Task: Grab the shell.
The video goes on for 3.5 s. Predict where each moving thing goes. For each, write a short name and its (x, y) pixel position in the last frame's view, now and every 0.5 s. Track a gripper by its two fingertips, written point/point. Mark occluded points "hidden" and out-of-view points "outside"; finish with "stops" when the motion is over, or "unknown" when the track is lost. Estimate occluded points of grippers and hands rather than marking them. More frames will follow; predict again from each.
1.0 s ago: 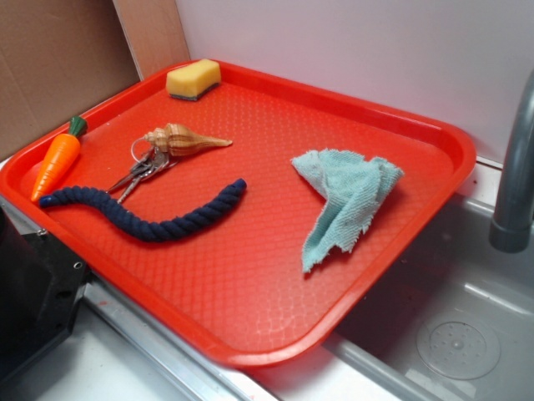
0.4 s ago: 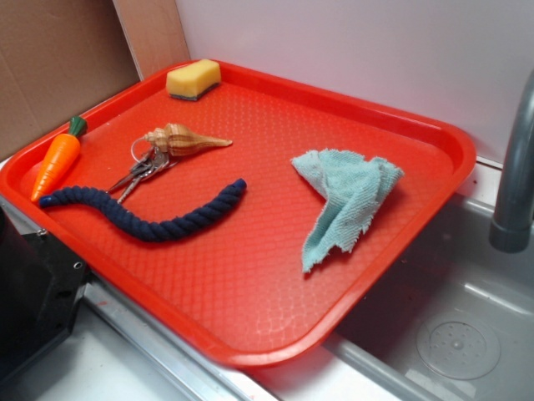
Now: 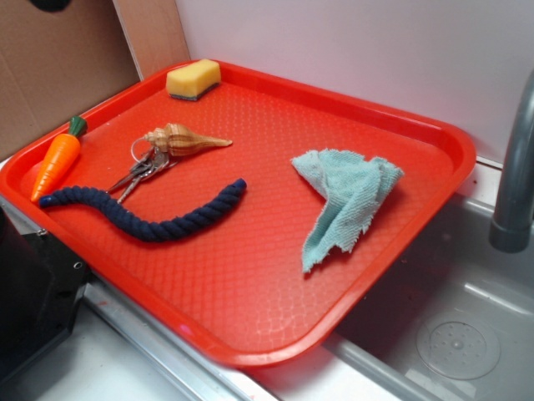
tan spiral seashell: (183, 140) (183, 140) (183, 140) (183, 140) (183, 140) (183, 139) (174, 118) (153, 66)
robot's right gripper: outside/(64, 2) (86, 17)/(112, 42) (136, 63)/(163, 93) (162, 96)/(189, 127) (168, 122)/(194, 156) (176, 133)/(195, 161) (159, 116)/(184, 140) (137, 65)/(172, 80)

